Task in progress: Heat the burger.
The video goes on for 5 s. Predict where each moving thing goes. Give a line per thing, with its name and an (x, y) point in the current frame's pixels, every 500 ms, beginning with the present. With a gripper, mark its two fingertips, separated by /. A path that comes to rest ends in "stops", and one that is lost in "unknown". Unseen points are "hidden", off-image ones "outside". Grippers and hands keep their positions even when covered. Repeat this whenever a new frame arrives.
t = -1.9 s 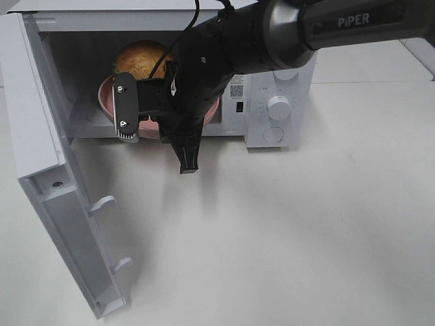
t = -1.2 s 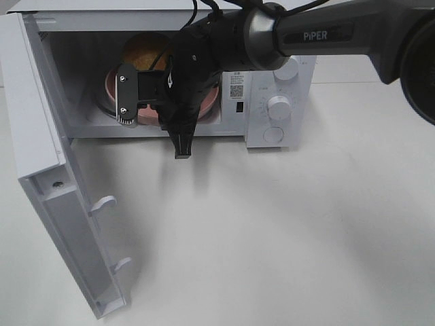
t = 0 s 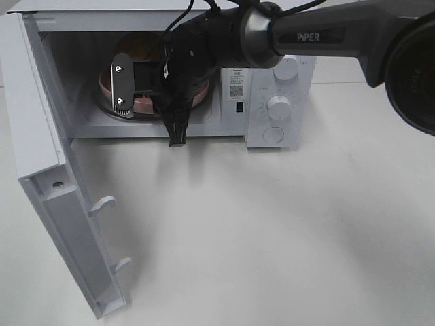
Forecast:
right gripper: (169, 94)/(169, 106) (160, 80)/(158, 109) (162, 79)/(160, 114) (169, 85)/(168, 124) (189, 93)/(185, 135) (208, 100)/(202, 146) (267, 125)/(242, 174) (336, 153)/(291, 204) (410, 172)/(360, 216) outside outside

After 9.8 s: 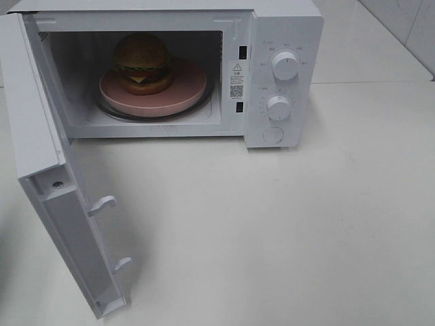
white microwave door: (53, 158) (53, 158) (53, 158) (71, 153) (106, 131) (120, 116) (130, 103) (134, 93) (134, 86) stops
left gripper: outside outside (9, 122)/(12, 132) (35, 132)/(39, 141) (65, 130)/(69, 138) (106, 110)/(110, 117) (148, 87)/(151, 94) (173, 68)/(176, 75) (191, 65)/(194, 72) (201, 64)/(204, 70) (199, 79)/(203, 85)

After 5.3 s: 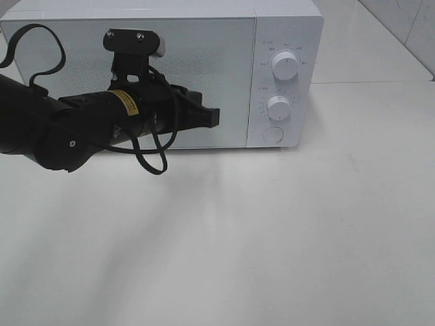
left gripper: (196, 95)/(200, 100) (189, 130)/(196, 135) (142, 146)/(151, 150) (61, 143)/(71, 148) outside outside outside outside outside outside outside

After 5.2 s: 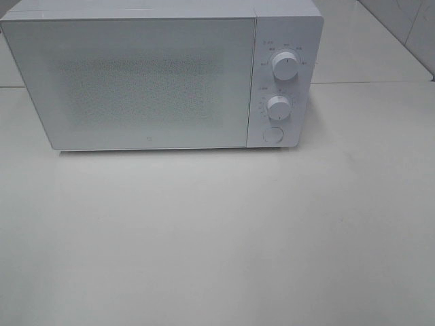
right gripper: outside outside outside outside outside outside (434, 56)/(388, 52) (427, 75)/(367, 74) (385, 117)/(327, 115) (358, 118)/(303, 116) (325, 113)/(272, 111)

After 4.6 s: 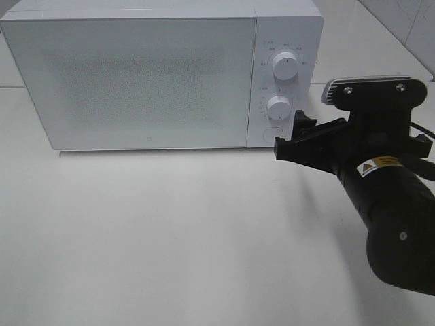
right gripper: (353, 116)/(299, 114) (317, 112)/(265, 110) (304, 107)/(252, 105) (302, 107)/(252, 105) (301, 108)/(252, 107) (299, 108)/(254, 107) (295, 107)/(260, 106) (291, 107)/(266, 105) (290, 109)/(267, 103) (285, 117)/(272, 98) (279, 118)/(277, 96)

